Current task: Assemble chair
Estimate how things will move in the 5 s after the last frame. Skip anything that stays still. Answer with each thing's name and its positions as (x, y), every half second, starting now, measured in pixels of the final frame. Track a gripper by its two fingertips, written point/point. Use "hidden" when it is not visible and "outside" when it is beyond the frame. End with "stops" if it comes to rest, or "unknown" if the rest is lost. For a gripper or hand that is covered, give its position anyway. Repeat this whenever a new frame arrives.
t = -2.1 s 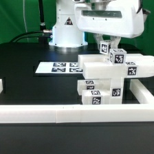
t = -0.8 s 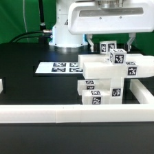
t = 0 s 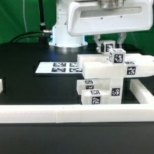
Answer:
white tagged cube nut: (108, 47) (109, 47) (109, 47) (111, 47) (113, 47) (114, 47) (114, 47) (114, 47) (113, 47) (112, 47) (112, 46)
white partly assembled chair: (111, 75) (111, 74) (111, 73) (111, 73) (111, 73) (111, 73) (111, 73) (111, 73) (110, 73) (110, 74) (109, 72)
gripper: (103, 52)/(115, 50) (103, 51)/(115, 51) (103, 51)/(114, 52) (106, 51)/(114, 52) (106, 51)/(115, 53) (103, 48)/(125, 49) (102, 49)/(129, 47) (106, 50)/(129, 47) (103, 50)/(119, 47) (106, 50)/(116, 48) (106, 48)/(117, 48)

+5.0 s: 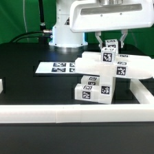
white tagged cube nut: (112, 46) (111, 46) (112, 46) (114, 47) (116, 47) (115, 47) (116, 47) (117, 47) (118, 47) (119, 47) (121, 47)
white partly assembled chair: (109, 72) (109, 72) (109, 72) (108, 70) (108, 70) (108, 70) (108, 70) (109, 70) (109, 70) (110, 69) (112, 68)
gripper: (106, 48)/(117, 48) (106, 48)/(117, 48) (108, 48)/(117, 48) (112, 46)/(116, 48) (113, 44)/(123, 47) (108, 45)/(129, 46) (107, 46)/(132, 46) (113, 46)/(125, 46) (113, 46)/(125, 46) (115, 46)/(124, 47) (117, 45)/(123, 47)

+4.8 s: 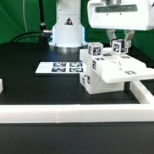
white tagged cube nut: (120, 47) (122, 46) (123, 46) (123, 46) (123, 46) (123, 46) (126, 47) (126, 45) (127, 46) (128, 46) (130, 46)
white partly assembled chair: (111, 68) (114, 67) (115, 67) (115, 67) (115, 67) (115, 67) (116, 67) (116, 65) (117, 66) (116, 65) (115, 64)
gripper: (116, 46)/(125, 47) (121, 45)/(125, 47) (119, 44)/(129, 47) (115, 45)/(135, 46) (116, 46)/(140, 45) (114, 47)/(140, 44) (121, 46)/(132, 45) (122, 44)/(133, 43) (123, 45)/(132, 45) (124, 45)/(132, 45) (127, 44)/(132, 45)

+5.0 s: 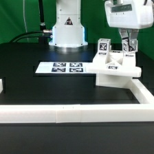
white tagged cube nut: (130, 46) (130, 46) (130, 46) (130, 46) (131, 46) (131, 46) (132, 46) (133, 46) (134, 46) stops
gripper: (127, 44)/(132, 45) (126, 44)/(133, 45) (121, 44)/(141, 45) (121, 45)/(146, 44) (127, 45)/(138, 44) (127, 45)/(138, 44) (128, 44)/(138, 45) (129, 44)/(137, 45) (129, 44)/(137, 45) (124, 44)/(145, 45) (123, 45)/(148, 44)

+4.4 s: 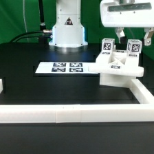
white tagged cube nut: (135, 46) (135, 46) (135, 46) (135, 46) (135, 46) (136, 46) (136, 46) (137, 47) (138, 47) (139, 47) (139, 47)
gripper: (125, 43)/(144, 45) (123, 45)/(148, 44) (124, 46)/(146, 44) (129, 46)/(140, 45) (129, 45)/(140, 45) (130, 45)/(140, 45) (130, 45)/(138, 46) (129, 45)/(136, 46) (130, 44)/(135, 46) (133, 44)/(133, 47) (135, 44)/(133, 47)

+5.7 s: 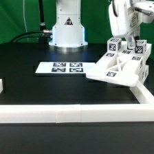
white tagged cube nut: (140, 47) (137, 53) (136, 54) stops
white partly assembled chair: (121, 66) (120, 72) (119, 74) stops
gripper: (136, 44)/(134, 47) (133, 43)/(133, 48) (129, 39)/(142, 41) (126, 44)/(147, 42) (125, 51)/(152, 47) (122, 53)/(144, 49) (132, 52)/(134, 51) (133, 51)/(133, 51) (127, 53)/(144, 51) (121, 55)/(148, 51) (128, 57)/(145, 54)

